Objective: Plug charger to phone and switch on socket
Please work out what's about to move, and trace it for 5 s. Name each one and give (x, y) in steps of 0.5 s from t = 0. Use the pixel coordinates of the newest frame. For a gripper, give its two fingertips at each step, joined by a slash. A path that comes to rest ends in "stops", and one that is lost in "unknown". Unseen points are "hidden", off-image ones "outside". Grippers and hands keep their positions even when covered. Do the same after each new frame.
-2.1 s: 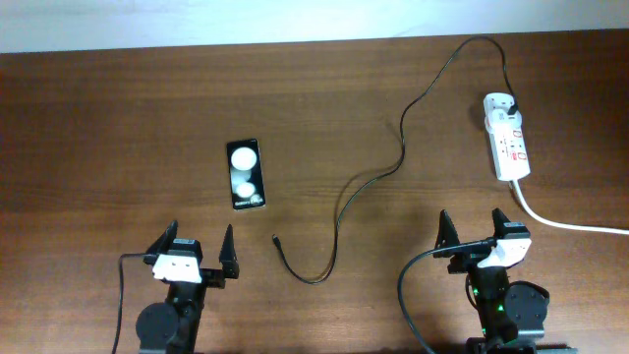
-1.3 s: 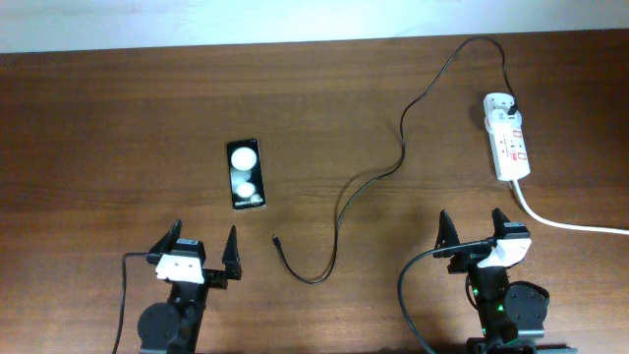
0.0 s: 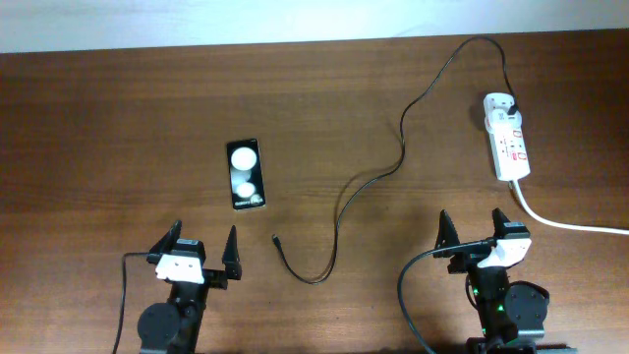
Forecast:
robot's left gripper: (181, 222)/(233, 227) (181, 222)/(233, 227) (187, 221)/(238, 229) (190, 181)/(244, 193) (230, 141)/(262, 141) (252, 170)/(252, 170) (225, 167)/(268, 164) (227, 175)/(269, 172) stops

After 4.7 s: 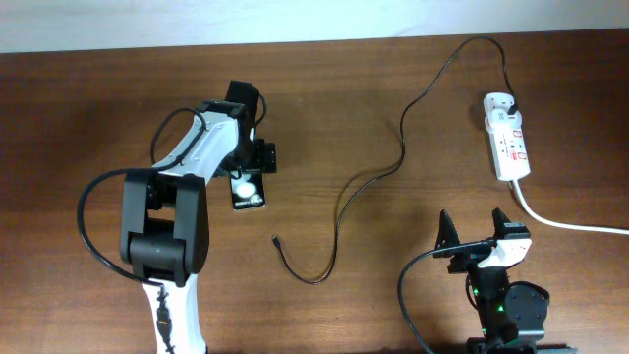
black smartphone: (246, 174) (248, 174) (251, 174) (262, 176) (275, 180) stops
robot's left gripper: (228, 173)/(270, 170) (230, 177)/(272, 171) (238, 178)/(270, 172) (247, 175)/(279, 171) (261, 179)/(303, 179) (262, 179)/(300, 180) (258, 180)/(299, 179) (258, 178)/(300, 177) (258, 177)/(300, 178) (257, 179)/(299, 180) (260, 183)/(302, 184)

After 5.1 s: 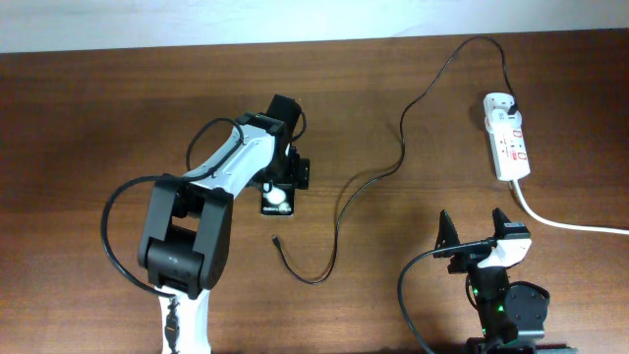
robot's left gripper: (260, 183)/(302, 184) (263, 182)/(301, 183) (264, 181)/(303, 183) (266, 181)/(301, 182) (268, 181)/(299, 182) (266, 180)/(296, 176) (277, 173)/(298, 167) stops
robot's right gripper: (444, 212)/(494, 210) (444, 212)/(494, 210) (444, 212)/(494, 210) (444, 212)/(494, 210) (444, 212)/(494, 210) (444, 212)/(494, 210) (444, 212)/(494, 210) (435, 215)/(483, 208) (445, 186)/(496, 179) (382, 161)/(404, 170) (287, 189)/(311, 189)

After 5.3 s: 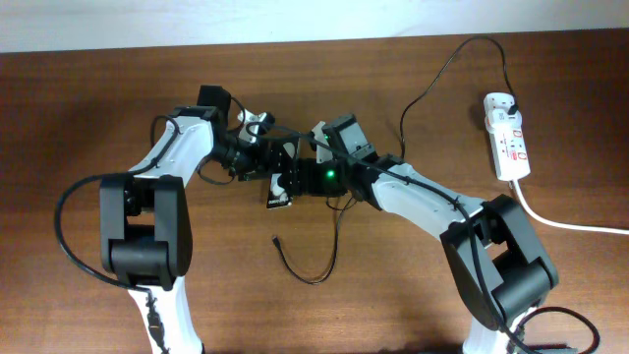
black smartphone: (283, 171) (282, 169) (282, 168) (267, 150) (254, 128) (255, 112) (255, 113) (254, 120) (258, 160) (262, 180) (263, 187)
robot's left gripper: (277, 173)/(298, 167) (276, 172)/(296, 166) (276, 172)/(296, 167) (280, 144)/(285, 141) (267, 114)/(267, 120) (266, 106)/(266, 119) (266, 108)/(267, 114) (265, 111)/(265, 111) (261, 168)/(262, 168) (268, 187)/(269, 187) (268, 187)/(271, 187)
robot's right gripper: (279, 181)/(302, 183) (277, 181)/(291, 182) (283, 184)/(284, 184) (275, 163)/(276, 163) (258, 144)/(258, 144) (264, 133)/(264, 133) (268, 135)/(268, 135) (267, 139)/(268, 135) (303, 179)/(324, 185) (380, 201)/(424, 210) (381, 199)/(425, 208)

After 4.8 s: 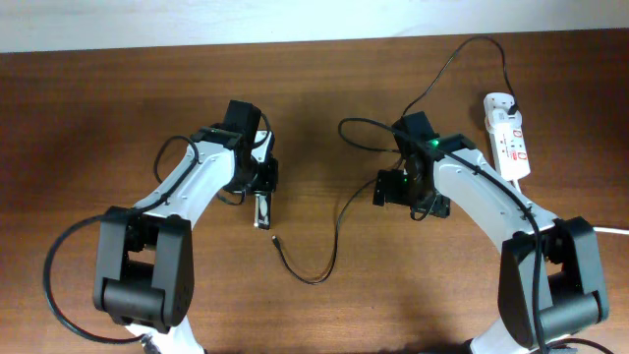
black smartphone: (263, 186) (263, 188) (263, 188) (263, 189) (263, 189) (263, 189) (268, 191) (270, 192) (269, 193) (263, 188) (253, 171)
robot's left gripper: (268, 187)/(269, 187) (270, 189)/(270, 189) (269, 190)/(270, 190) (269, 191)/(270, 191) (268, 191)/(271, 191) (267, 191)/(272, 191) (272, 193)/(276, 193) (272, 194)/(278, 195) (274, 194)/(278, 195) (261, 175)/(262, 175) (264, 168)/(265, 167)
robot's right gripper: (381, 200)/(425, 209) (381, 199)/(425, 208) (381, 199)/(425, 207) (377, 191)/(420, 200) (377, 191)/(420, 200) (377, 191)/(420, 200) (377, 191)/(420, 200) (377, 191)/(420, 200) (377, 191)/(420, 200) (354, 206)/(383, 205) (304, 233)/(333, 222)

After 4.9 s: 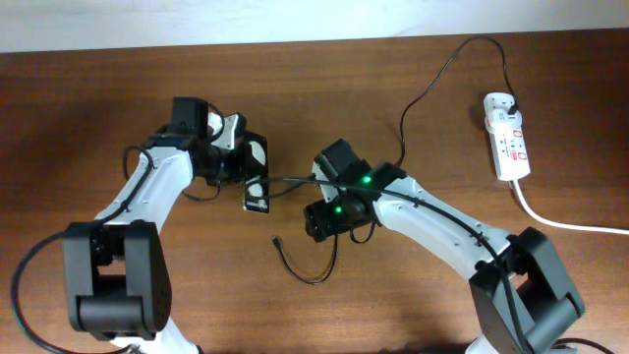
black smartphone: (255, 171) (245, 168) (245, 169) (245, 168) (244, 168) (244, 168) (244, 168) (229, 168) (234, 160) stops
robot's left gripper: (261, 169)/(262, 168) (253, 163)/(253, 163) (253, 165)/(253, 164) (253, 164)/(253, 164) (252, 164)/(253, 164) (252, 164)/(253, 164) (252, 164)/(253, 164) (238, 159)/(238, 159) (237, 154)/(237, 153) (245, 153)/(245, 152) (245, 152)/(245, 151)
robot's right gripper: (307, 231)/(336, 220) (296, 236)/(335, 220) (296, 236)/(335, 220) (292, 235)/(320, 222) (266, 253)/(282, 241) (275, 257)/(287, 250) (280, 258)/(284, 256) (270, 235)/(270, 235) (262, 241)/(262, 241) (264, 237)/(265, 237) (261, 232)/(261, 232)

